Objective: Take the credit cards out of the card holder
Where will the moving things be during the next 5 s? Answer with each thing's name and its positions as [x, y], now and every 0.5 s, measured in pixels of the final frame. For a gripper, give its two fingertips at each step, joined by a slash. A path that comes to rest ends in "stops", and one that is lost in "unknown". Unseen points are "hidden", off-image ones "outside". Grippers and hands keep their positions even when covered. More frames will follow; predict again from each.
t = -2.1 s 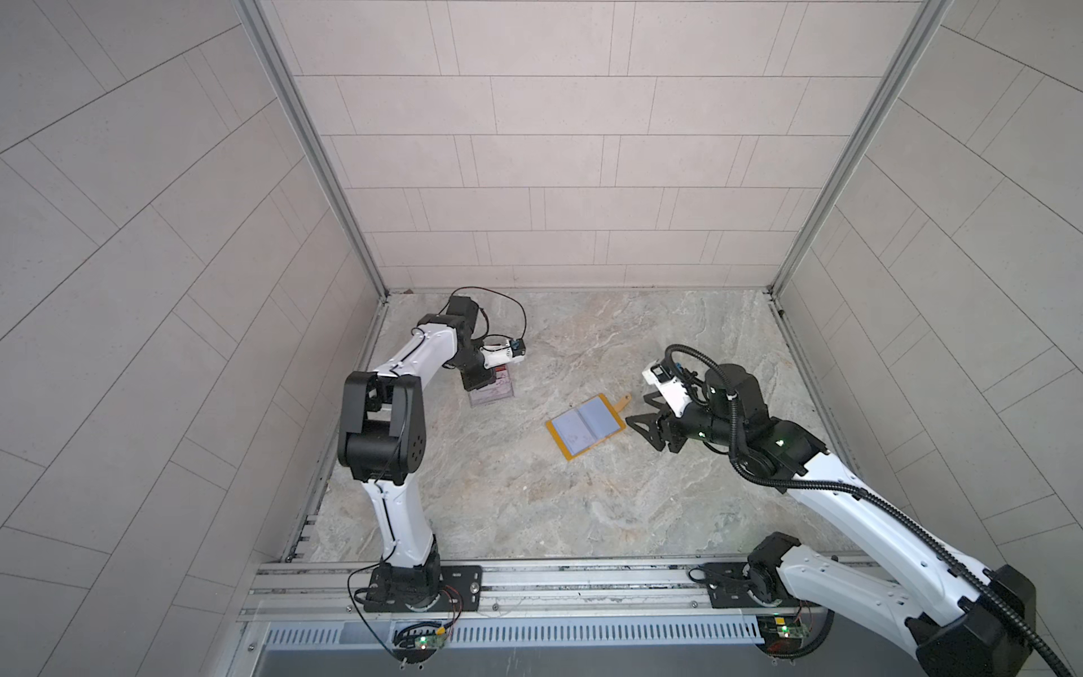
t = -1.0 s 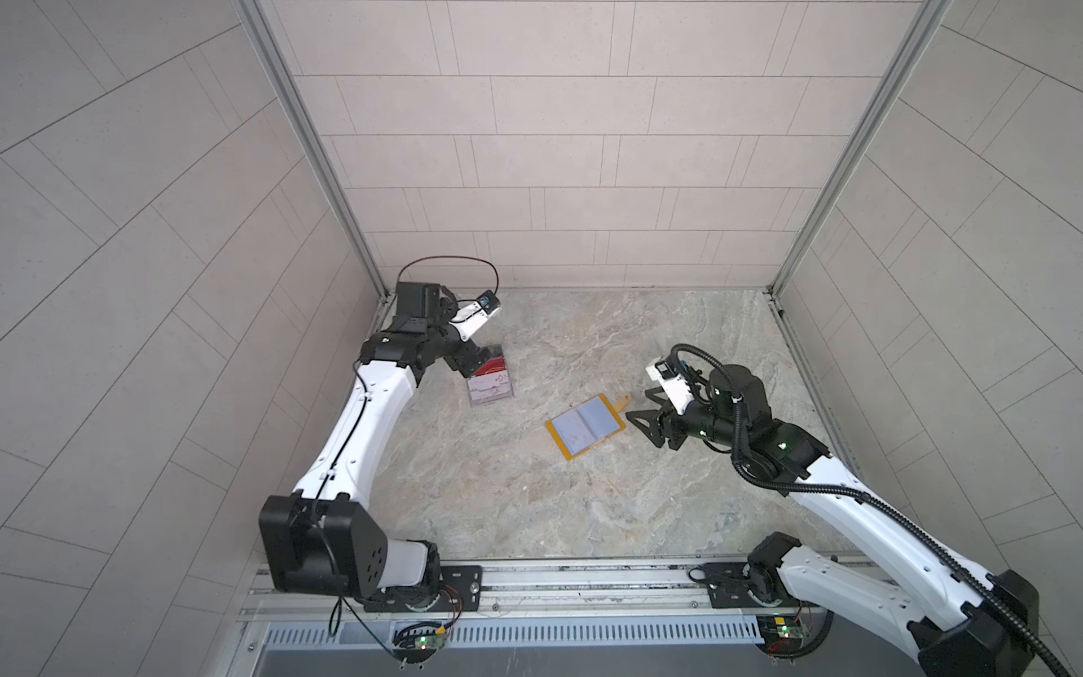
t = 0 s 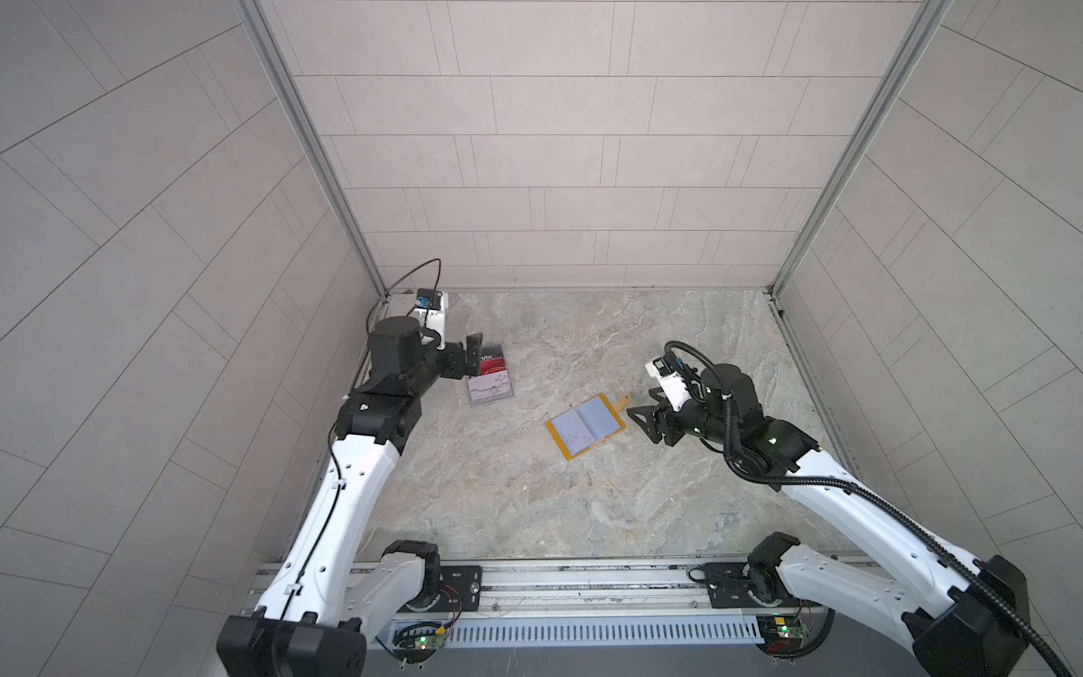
left gripper: [474, 362]/[481, 335] [532, 430]/[538, 402] [559, 448]/[559, 427] [562, 450]/[558, 438] stops
right gripper: [626, 410]/[648, 391] [618, 410]/[639, 396] [608, 410]/[625, 399] [601, 420]/[614, 408] [584, 421]/[596, 410] [577, 423]/[587, 413] [572, 427]/[581, 417] [568, 431]/[576, 420] stops

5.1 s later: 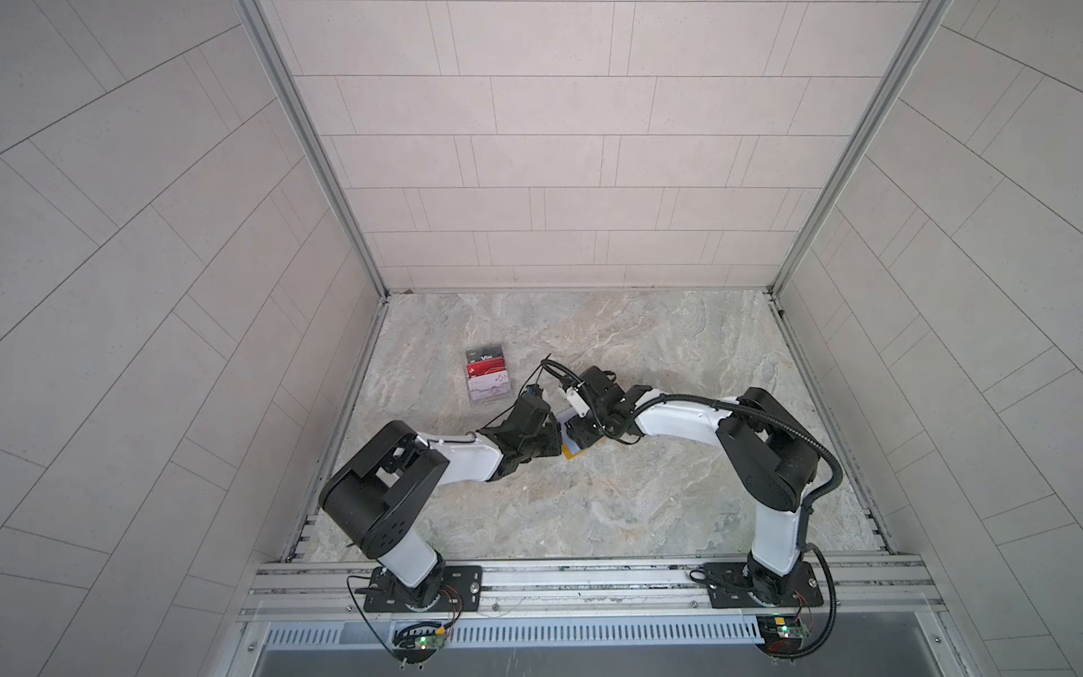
right gripper: [567, 432]/[572, 425] [571, 425]/[574, 420] [578, 419]/[579, 415] [587, 415]/[589, 411] [587, 415]/[590, 411] [587, 416]/[590, 410] [587, 418]/[590, 411] [585, 427]/[589, 418] stops

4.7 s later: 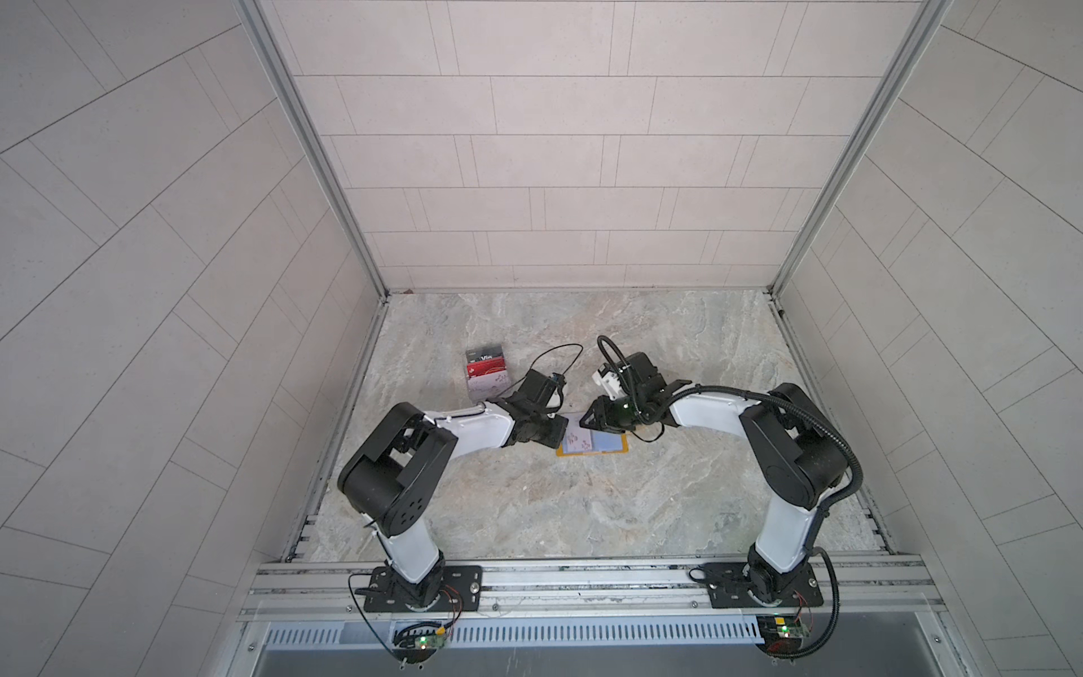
pale pink credit card: [577, 433] [577, 433] [577, 433] [577, 433] [576, 433] [577, 433] [586, 430] [594, 428] [602, 423] [628, 410] [638, 398]
left gripper: [558, 447]/[560, 440] [558, 447]/[560, 440] [558, 447]/[560, 440] [558, 447]/[560, 440] [558, 447]/[560, 440] [558, 447]/[560, 440] [558, 447]/[560, 440] [558, 447]/[560, 440] [558, 447]/[560, 440] [558, 440]/[567, 424] [560, 434]/[574, 413]
right gripper: [579, 425]/[582, 420] [582, 426]/[584, 421] [581, 428]/[583, 424] [579, 428]/[580, 424] [575, 428]/[576, 423] [570, 430]/[572, 427] [578, 424]/[579, 421] [586, 420]/[588, 417] [599, 420]/[601, 416] [624, 410]/[626, 407] [637, 400]/[638, 397]

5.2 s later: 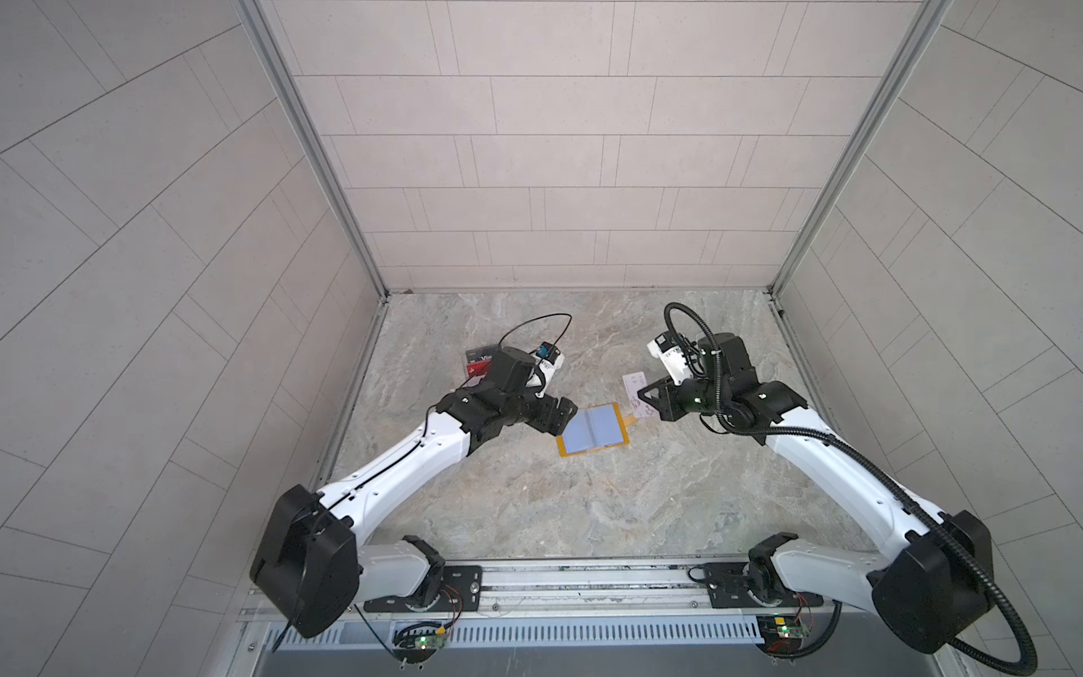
pale pink credit card: [638, 394] [623, 405] [611, 414] [600, 424] [594, 432] [594, 437] [594, 436] [592, 414] [587, 381] [585, 365] [587, 361]
left gripper: [562, 432]/[577, 410] [565, 443]/[584, 425] [569, 448]/[588, 436] [571, 449]/[589, 441] [573, 448]/[588, 442] [577, 442]/[585, 438] [580, 435]/[585, 432] [580, 416]/[584, 413] [575, 389]/[577, 385] [573, 375]/[574, 370] [575, 371]/[577, 366]
right gripper: [638, 396]/[640, 393] [623, 405]/[624, 401] [611, 414]/[613, 411] [600, 425]/[601, 422] [592, 434]/[595, 429] [592, 439]/[596, 432] [598, 440]/[603, 426] [606, 422]/[615, 402] [604, 392]/[615, 379] [598, 376]/[605, 369] [599, 372]/[602, 367]

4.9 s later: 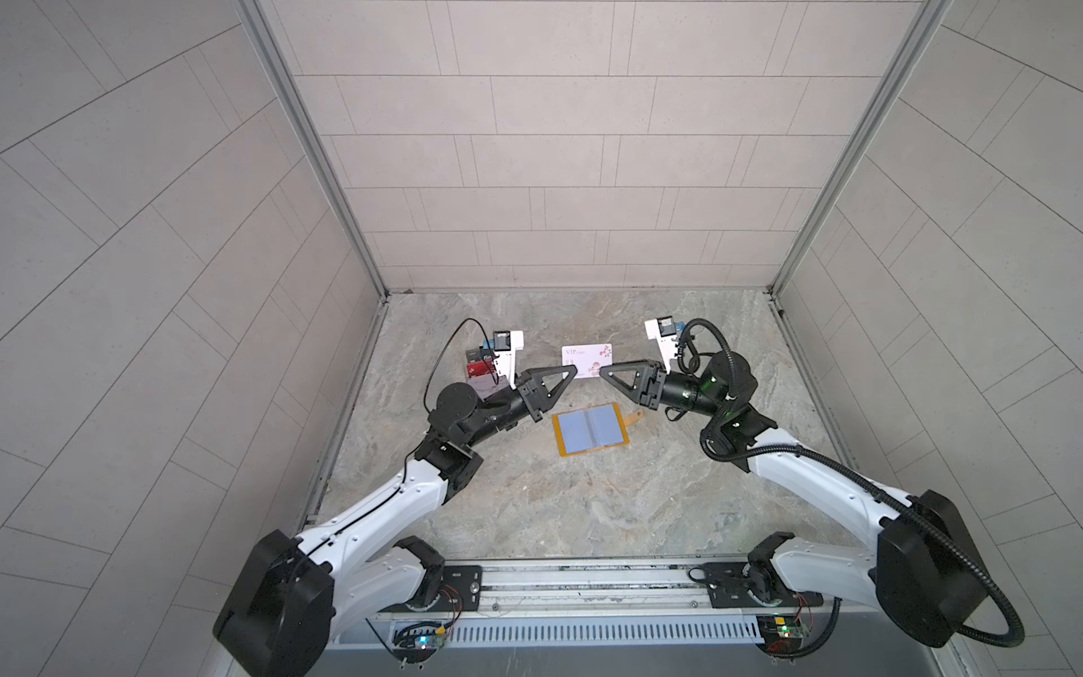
pale pink credit card: [587, 361] [587, 362] [586, 366] [585, 391] [580, 428] [575, 437] [572, 444] [570, 443] [559, 432] [523, 398] [501, 383]
left gripper: [575, 371]/[577, 366] [574, 374]/[577, 367] [572, 401]/[578, 390] [552, 430]/[567, 416] [555, 447]/[574, 437] [559, 453]/[575, 445] [565, 452]/[575, 446] [568, 445]/[572, 441] [556, 434]/[561, 429] [520, 405]/[525, 398] [499, 389]/[503, 383]
right gripper: [599, 372]/[602, 367] [599, 371]/[601, 367] [596, 376]/[598, 373] [599, 398]/[601, 394] [592, 432]/[594, 428] [588, 439]/[589, 435] [587, 445]/[589, 440] [588, 445]/[590, 439] [592, 444]/[596, 425] [609, 423]/[624, 402] [636, 405]/[651, 393]

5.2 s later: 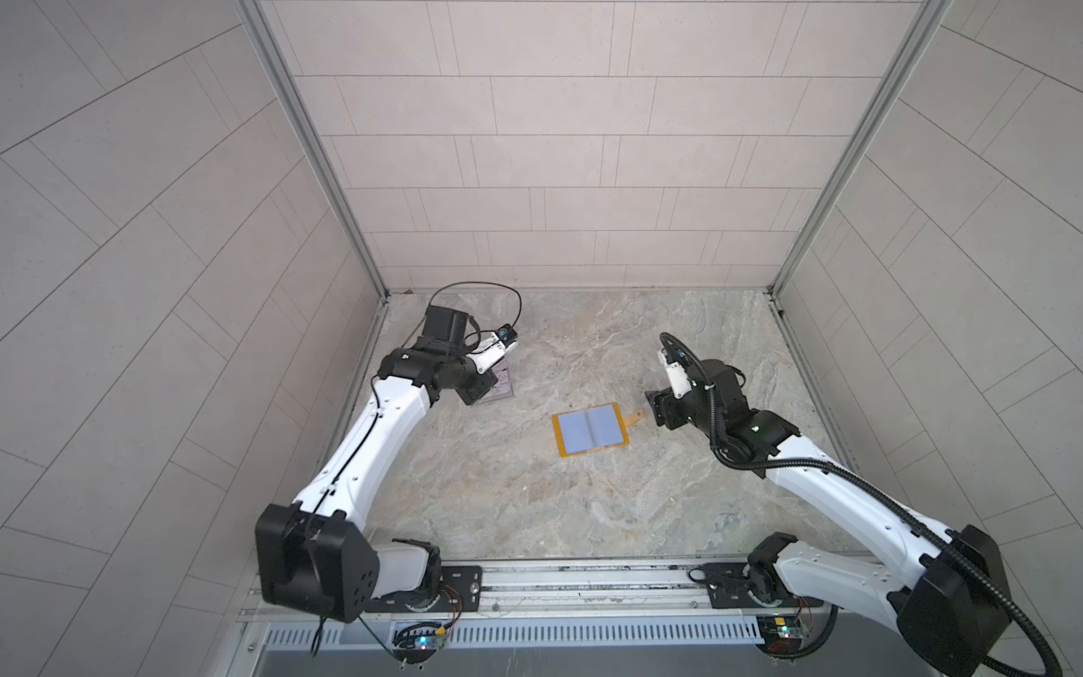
left gripper: [492, 384]/[496, 379] [488, 382]/[490, 377] [488, 380]/[489, 375] [489, 383]/[489, 378] [491, 384]/[491, 379] [491, 384]/[491, 378] [489, 385]/[494, 377] [478, 378]/[491, 365] [459, 358]/[474, 339] [459, 370]/[468, 346] [465, 390]/[466, 363]
right gripper: [646, 399]/[662, 391] [660, 399]/[676, 393] [666, 399]/[682, 395] [667, 401]/[684, 400] [670, 403]/[687, 405] [672, 403]/[689, 406] [672, 405]/[689, 406] [674, 403]/[692, 405] [679, 399]/[701, 400] [687, 393]/[722, 396] [695, 387]/[746, 391]

